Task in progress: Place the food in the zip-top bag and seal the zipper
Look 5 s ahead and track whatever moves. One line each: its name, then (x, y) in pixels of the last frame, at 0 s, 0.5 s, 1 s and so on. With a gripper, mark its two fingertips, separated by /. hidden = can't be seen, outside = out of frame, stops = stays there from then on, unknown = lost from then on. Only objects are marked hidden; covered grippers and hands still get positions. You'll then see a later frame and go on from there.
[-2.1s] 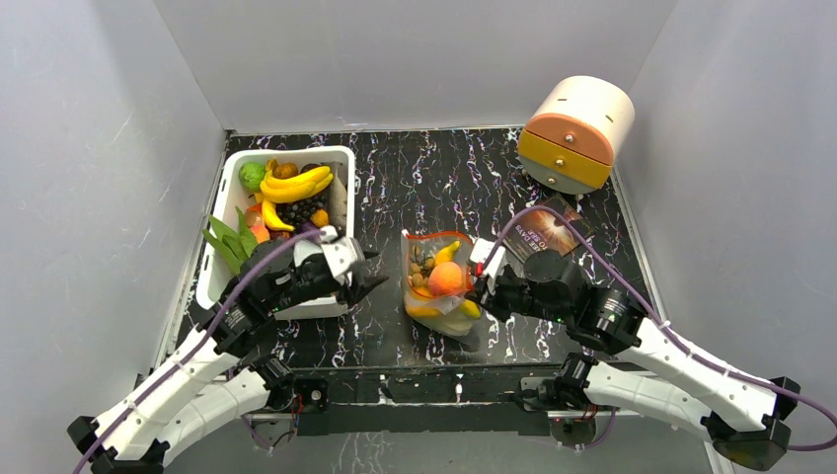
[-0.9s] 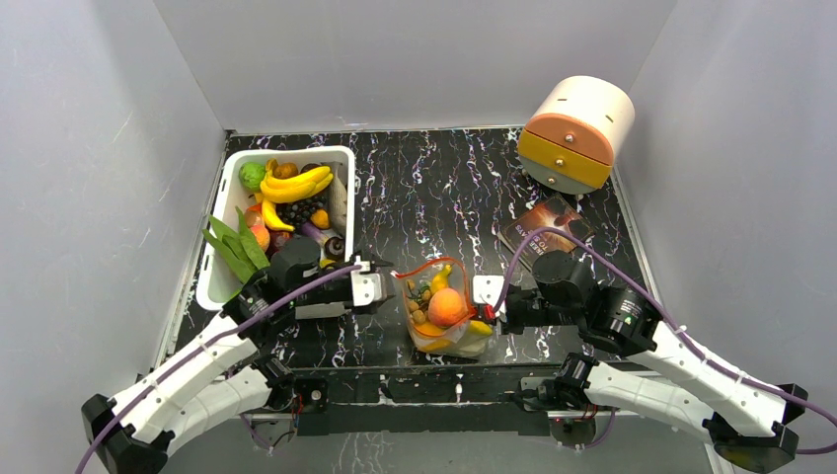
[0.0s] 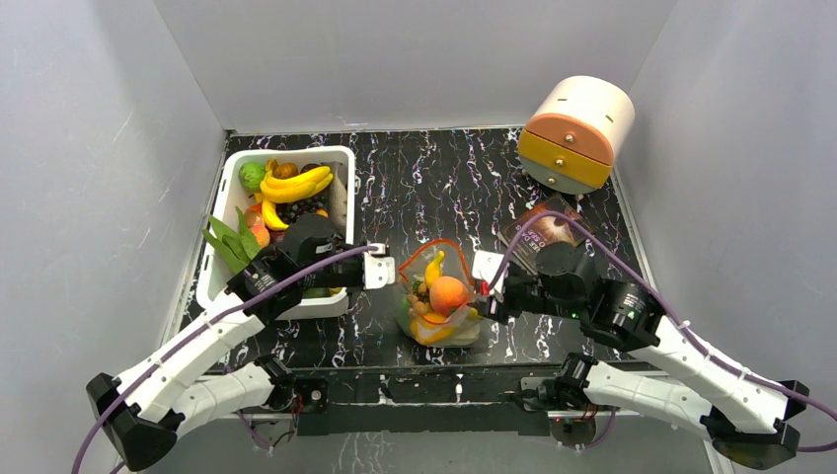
clear zip-top bag with red zipper, filled with toy food: (438, 295) (438, 293) (435, 296) (429, 299) (427, 300) (427, 301) (428, 301) stops
robot's left gripper: (398, 271)/(398, 271) (400, 266)/(401, 267) (402, 272)/(402, 273) (401, 276)/(401, 277) (391, 269)/(394, 289) (401, 274)/(402, 280) stops
robot's right gripper: (466, 302)/(470, 280) (433, 280)/(441, 246) (403, 289)/(404, 253) (399, 276)/(399, 276) (406, 279)/(406, 279) (405, 278)/(405, 278) (400, 284)/(400, 269) (397, 281)/(397, 272) (403, 275)/(403, 273) (407, 276)/(407, 275) (409, 278)/(409, 277)

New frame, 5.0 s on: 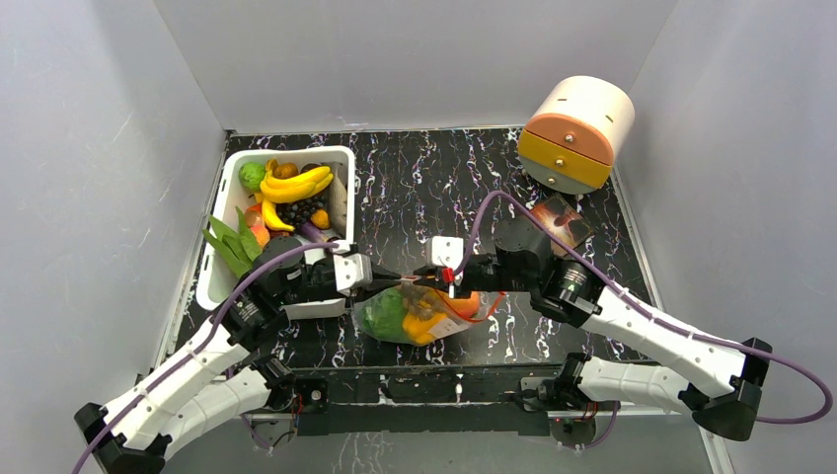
robot's left gripper: (402, 278)/(402, 280) (409, 278)/(409, 287) (411, 278)/(411, 278) (405, 274)/(405, 274) (405, 270)/(405, 270) (411, 266)/(413, 281) (414, 279)/(414, 279) (411, 272)/(411, 272) (402, 264)/(402, 264) (397, 260)/(397, 260) (395, 252)/(399, 266)
robot's right gripper: (413, 278)/(413, 277) (411, 281)/(411, 280) (409, 280)/(409, 279) (417, 276)/(417, 275) (420, 278)/(420, 277) (416, 282)/(416, 280) (415, 281)/(415, 280) (417, 275)/(417, 274) (427, 271)/(427, 270) (438, 269)/(439, 268) (443, 273)/(444, 271)

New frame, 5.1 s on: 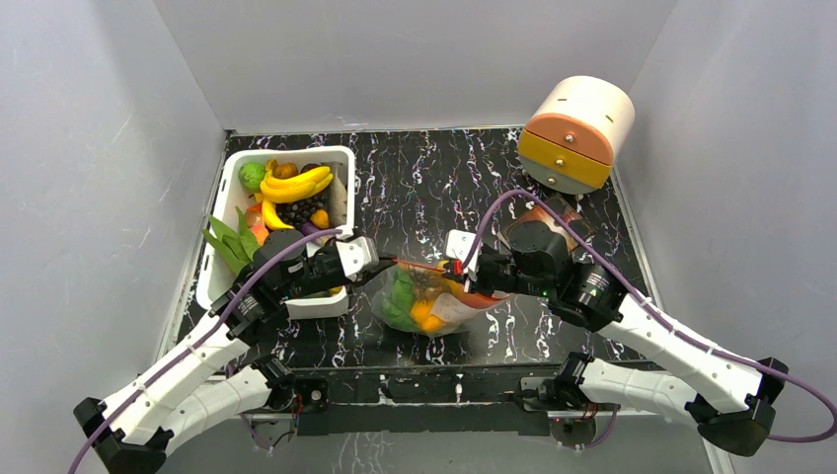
clear zip-top bag with red zipper, filled with toy food: (432, 299) (433, 304) (431, 307) (428, 296) (422, 282) (417, 274) (421, 272) (437, 274) (449, 279) (451, 279) (446, 262)
robot's left gripper: (396, 257)/(397, 259) (413, 253)/(416, 280) (424, 276)/(424, 276) (414, 260)/(414, 260) (399, 245)/(399, 245) (392, 235)/(392, 235) (391, 230)/(391, 230) (397, 230)/(397, 230) (385, 221)/(396, 238) (367, 208)/(392, 240) (355, 212)/(383, 241)
robot's right gripper: (442, 271)/(443, 270) (434, 282)/(434, 280) (426, 279)/(426, 278) (432, 262)/(432, 261) (452, 257)/(452, 257) (470, 261)/(470, 260) (490, 257)/(491, 256) (498, 250)/(499, 249) (483, 244)/(483, 243) (456, 218)/(457, 217) (449, 193)/(450, 192)

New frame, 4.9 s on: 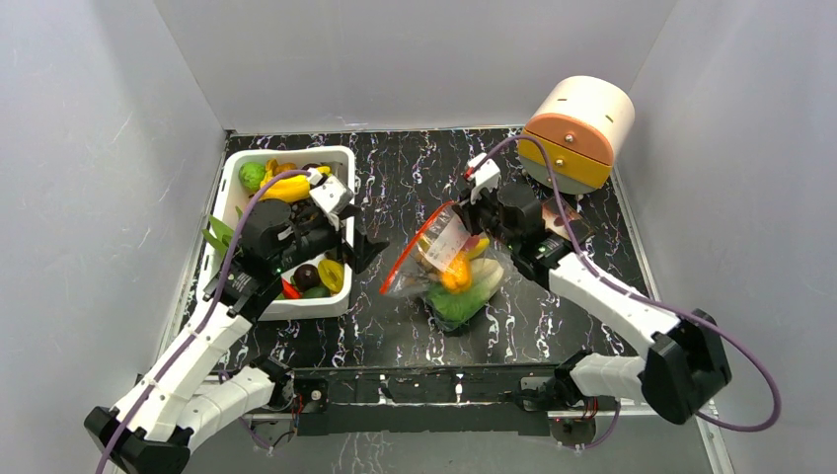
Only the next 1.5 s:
clear zip-top bag with red zipper, filled with toy food: (446, 266) (444, 249) (430, 232) (414, 231)
robot's left gripper: (361, 209)/(388, 240) (348, 214)/(378, 242) (338, 213)/(371, 234) (328, 208)/(365, 219)
robot's right gripper: (454, 204)/(455, 203) (443, 180)/(443, 179) (434, 173)/(444, 168) (438, 184)/(468, 168)

